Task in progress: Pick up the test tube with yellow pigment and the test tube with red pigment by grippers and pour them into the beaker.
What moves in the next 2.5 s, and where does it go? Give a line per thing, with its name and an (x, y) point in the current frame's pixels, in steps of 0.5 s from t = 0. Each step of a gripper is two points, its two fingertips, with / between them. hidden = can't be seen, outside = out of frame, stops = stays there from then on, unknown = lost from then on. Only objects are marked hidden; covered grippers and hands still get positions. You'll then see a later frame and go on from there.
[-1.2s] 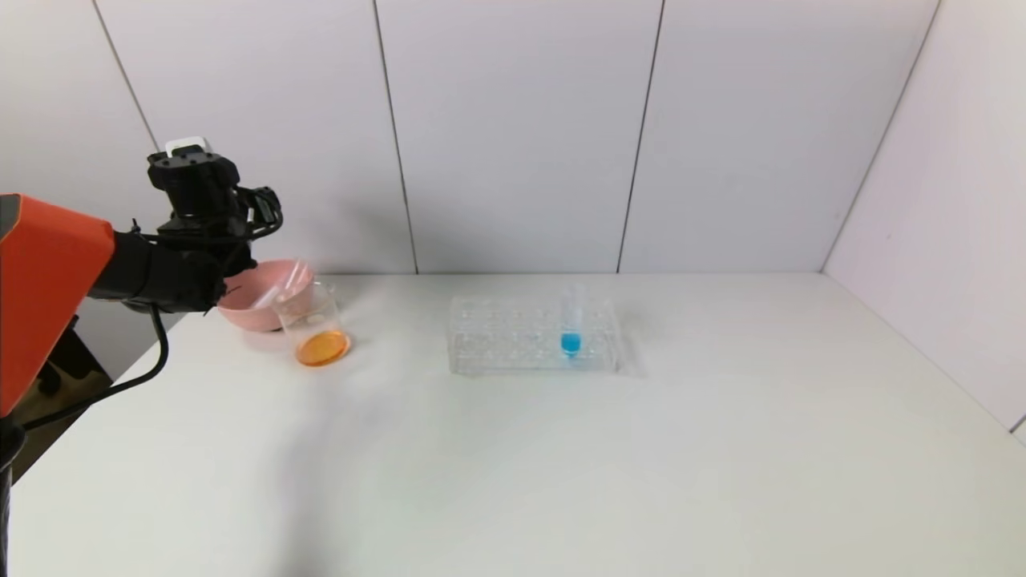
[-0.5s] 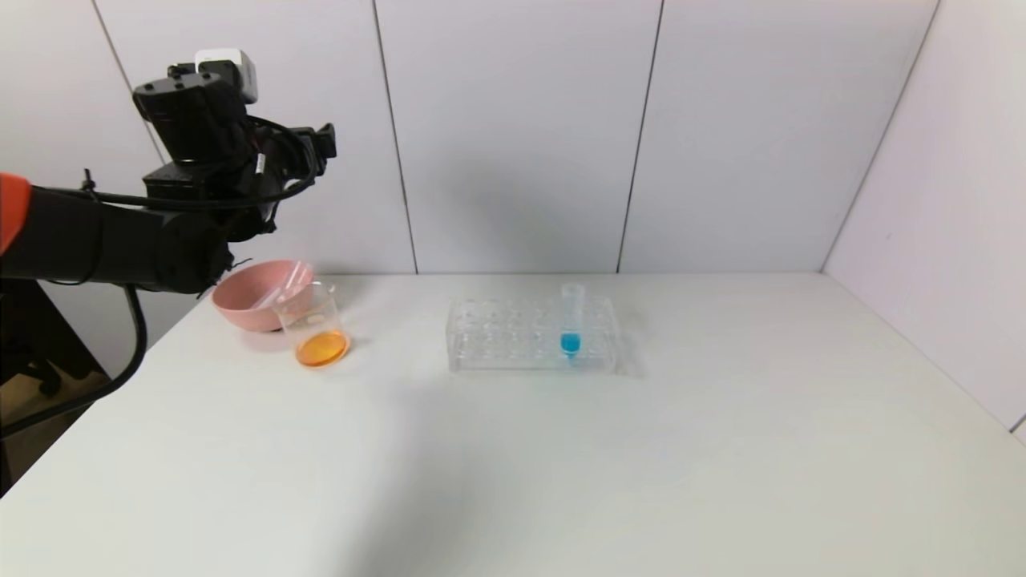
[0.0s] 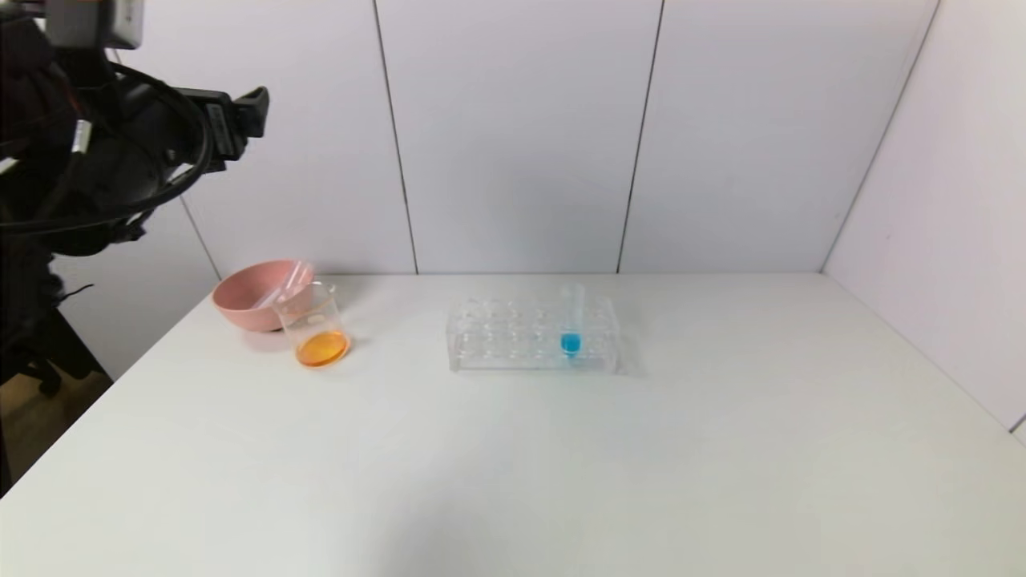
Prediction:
robot's left gripper: (126, 83)/(242, 92) outside/(37, 103) outside outside outside outside

